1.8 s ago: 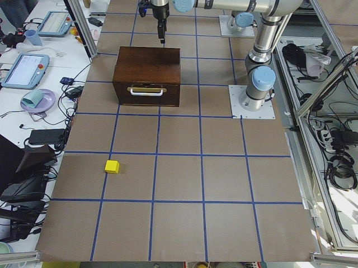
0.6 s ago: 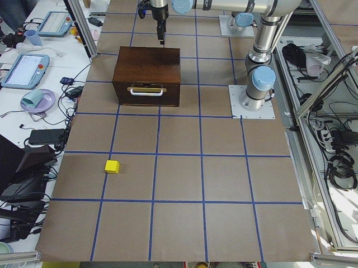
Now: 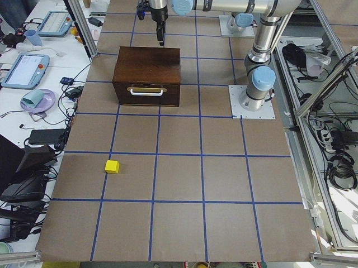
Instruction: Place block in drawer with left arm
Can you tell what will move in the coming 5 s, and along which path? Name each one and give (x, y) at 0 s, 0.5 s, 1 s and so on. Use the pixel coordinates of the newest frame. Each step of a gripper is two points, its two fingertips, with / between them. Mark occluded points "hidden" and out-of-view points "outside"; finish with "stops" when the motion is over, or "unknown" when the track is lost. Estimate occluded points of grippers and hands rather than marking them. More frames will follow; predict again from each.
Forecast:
robot's left gripper: (162, 46)/(163, 34) (160, 50)/(161, 38) (156, 71)/(157, 57) (153, 91)/(157, 76) (148, 102)/(152, 86) (149, 109)/(153, 93) (150, 110)/(153, 94) (150, 109)/(151, 93) (150, 110)/(151, 94) (149, 111)/(150, 95) (145, 113)/(146, 97)

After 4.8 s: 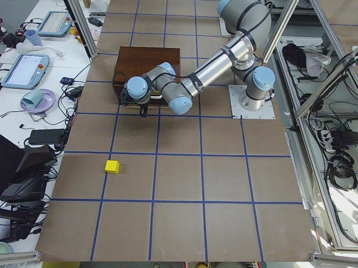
wooden drawer with white handle: (147, 86) (146, 87) (146, 89) (146, 90) (146, 92) (146, 93) (146, 94) (145, 95) stops
robot's left gripper: (146, 113)/(147, 97) (144, 114)/(146, 98) (144, 116)/(145, 100) (142, 117)/(144, 102) (141, 119)/(143, 104) (140, 121)/(142, 106) (139, 122)/(142, 107) (138, 123)/(141, 108) (137, 125)/(141, 110) (136, 126)/(140, 112) (135, 128)/(140, 113)

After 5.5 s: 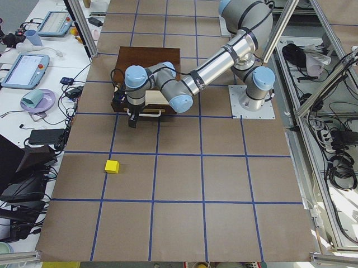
robot's left gripper: (134, 127)/(140, 113) (136, 126)/(141, 112) (136, 137)/(139, 121) (131, 150)/(134, 134) (121, 164)/(125, 147) (114, 173)/(118, 156) (111, 174)/(115, 157) (107, 173)/(112, 157) (107, 173)/(111, 156) (106, 174)/(111, 158) (108, 172)/(111, 161)

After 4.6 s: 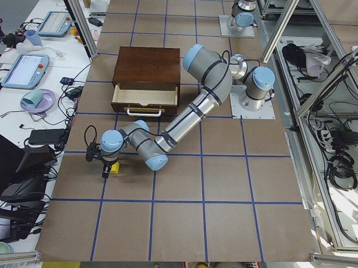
yellow block: (112, 166) (114, 159) (116, 152) (117, 144) (123, 121) (128, 98) (134, 88) (139, 92) (141, 95) (143, 98) (143, 100)
robot's left gripper: (106, 174)/(111, 158) (108, 172)/(111, 162) (107, 168)/(110, 158) (111, 152)/(114, 142) (116, 124)/(119, 114) (122, 98)/(124, 89) (129, 93)/(130, 84) (136, 99)/(137, 91) (138, 101)/(139, 93) (139, 103)/(140, 95) (140, 104)/(141, 95)

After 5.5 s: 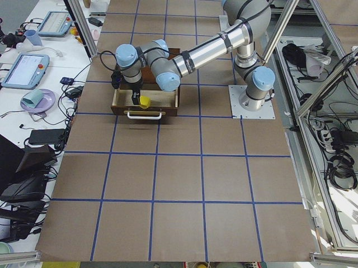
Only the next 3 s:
robot's left gripper: (139, 104)/(140, 89) (140, 99)/(141, 84) (142, 83)/(144, 69) (147, 62)/(148, 49) (156, 47)/(156, 35) (166, 45)/(166, 34) (172, 47)/(172, 36)

